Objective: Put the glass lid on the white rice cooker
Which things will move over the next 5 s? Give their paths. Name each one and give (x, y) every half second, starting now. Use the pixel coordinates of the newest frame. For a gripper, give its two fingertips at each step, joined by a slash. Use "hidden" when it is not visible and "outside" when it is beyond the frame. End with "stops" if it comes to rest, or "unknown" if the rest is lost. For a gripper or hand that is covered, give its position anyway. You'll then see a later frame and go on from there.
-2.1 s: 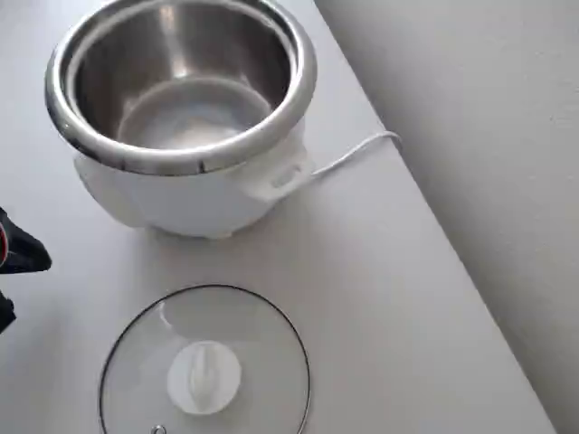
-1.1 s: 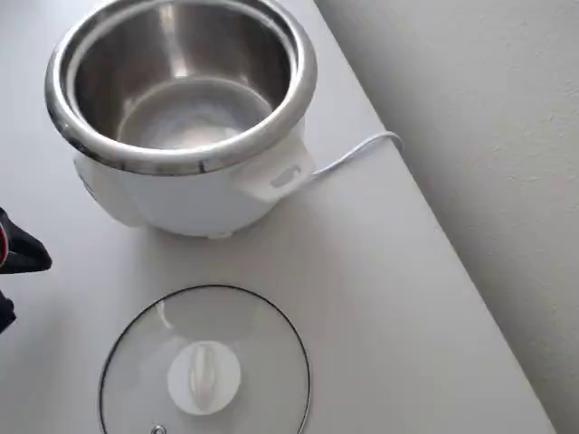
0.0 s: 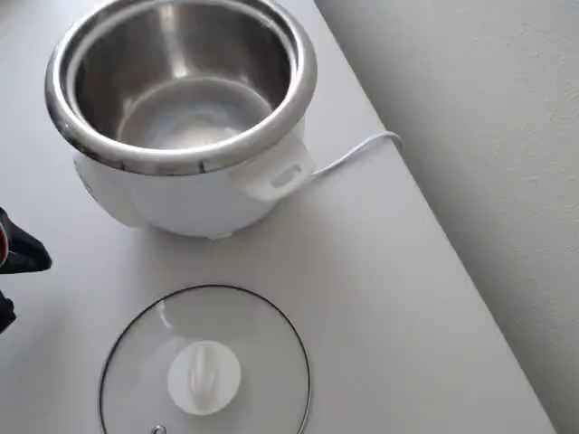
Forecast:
glass lid with white handle: (204, 386) (204, 386) (204, 386) (204, 386) (204, 386) (191, 396) (177, 406) (164, 416) (111, 289) (98, 187) (111, 101)
black robot gripper: (50, 262)/(48, 267) (76, 258)/(73, 286) (110, 263)/(104, 308) (175, 306)/(158, 340) (240, 348)/(212, 373) (216, 368)/(195, 385) (193, 388)/(178, 397) (169, 408)/(161, 409) (115, 249)/(105, 252) (102, 139)/(93, 142) (117, 62)/(109, 63)

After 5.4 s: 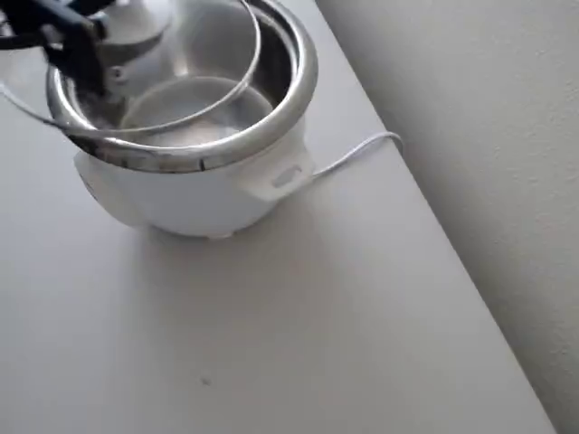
glass lid with white handle: (121, 33) (154, 44) (175, 54) (178, 59) (182, 64) (184, 67) stops
black robot gripper: (128, 0)/(121, 0) (162, 0)/(155, 2) (179, 1)/(172, 10) (169, 3)/(163, 27) (160, 5)/(155, 45) (128, 47)/(124, 85) (64, 148)/(61, 158) (54, 201)/(52, 205) (59, 241)/(57, 246) (62, 274)/(61, 278) (62, 274)/(61, 278)

